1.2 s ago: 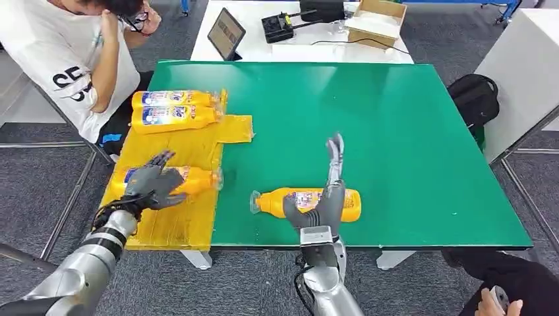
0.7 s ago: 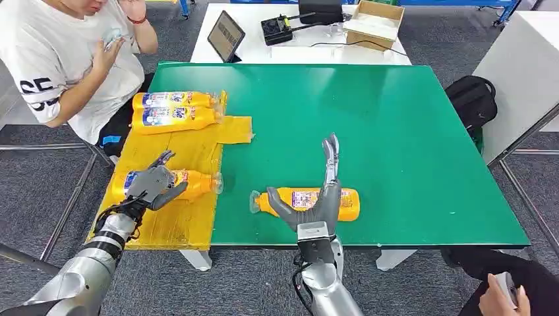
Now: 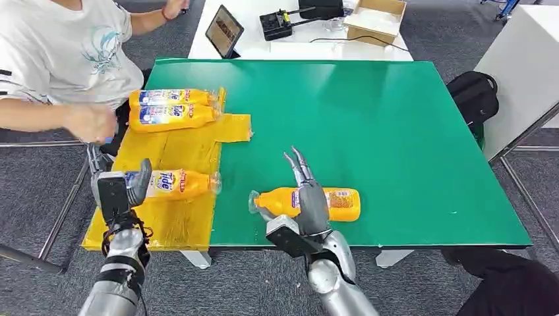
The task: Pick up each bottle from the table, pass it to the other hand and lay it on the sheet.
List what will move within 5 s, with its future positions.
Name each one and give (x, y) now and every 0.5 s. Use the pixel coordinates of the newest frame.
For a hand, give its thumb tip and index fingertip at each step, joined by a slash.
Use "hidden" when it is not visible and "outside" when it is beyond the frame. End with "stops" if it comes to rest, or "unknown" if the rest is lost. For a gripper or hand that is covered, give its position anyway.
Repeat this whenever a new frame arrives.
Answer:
orange Tide bottle: (165, 184) (164, 147) (165, 137) stops
orange Tide bottle: (307, 203) (307, 203) (307, 203) (307, 201) (306, 196) (306, 191) (311, 168) (318, 141) (311, 148) (263, 184) (247, 194)
left robot hand: (147, 161)/(93, 147) (163, 185)/(106, 163) (173, 192)/(117, 166) (184, 193)/(131, 165) (189, 195)/(140, 165) (195, 195)/(148, 166) (203, 196)/(158, 164) (211, 196)/(169, 162) (235, 196)/(199, 150) (256, 203)/(218, 162) (259, 203)/(231, 151)
right robot hand: (260, 210)/(286, 154) (292, 218)/(303, 177) (302, 216)/(309, 180) (304, 206)/(315, 171) (305, 200)/(316, 169) (308, 197)/(313, 174) (314, 187)/(327, 158) (321, 175)/(344, 136) (314, 183)/(342, 142) (273, 217)/(291, 177) (258, 226)/(273, 186)
human hand on the left: (114, 125)/(114, 134) (125, 122)/(130, 135) (122, 112)/(133, 130) (128, 120)/(126, 131) stops
human hand on the right: (183, 7)/(189, 2) (206, 19)/(213, 10) (213, 19)/(222, 10) (217, 17)/(232, 12) (218, 18)/(235, 14) (218, 18)/(231, 12) (218, 16)/(229, 10) (217, 12)/(228, 6) (220, 14)/(237, 10) stops

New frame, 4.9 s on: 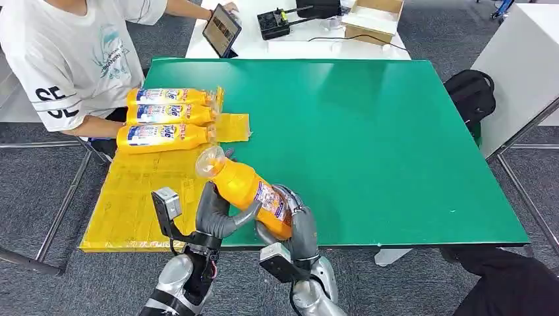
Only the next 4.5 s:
orange Tide bottle: (247, 194) (245, 194) (234, 198) (221, 202) (215, 200) (210, 191) (204, 182) (167, 185) (130, 188) (128, 184)
left robot hand: (259, 203)/(231, 151) (259, 203)/(231, 150) (261, 208)/(235, 156) (245, 207)/(224, 164) (235, 199)/(224, 172) (233, 190)/(216, 165) (231, 182)/(208, 157) (190, 187)/(181, 162) (148, 193)/(153, 167) (146, 190)/(149, 161)
right robot hand: (259, 226)/(273, 186) (257, 225)/(272, 186) (244, 234)/(254, 189) (233, 233)/(240, 192) (228, 232)/(234, 190) (226, 238)/(236, 187) (224, 244)/(238, 185) (269, 226)/(287, 162) (313, 208)/(337, 140) (289, 198)/(333, 139)
second person's hand: outside outside outside outside outside outside (515, 302)/(507, 312) (486, 295)/(480, 307) (457, 289)/(454, 302) (453, 291)/(451, 305)

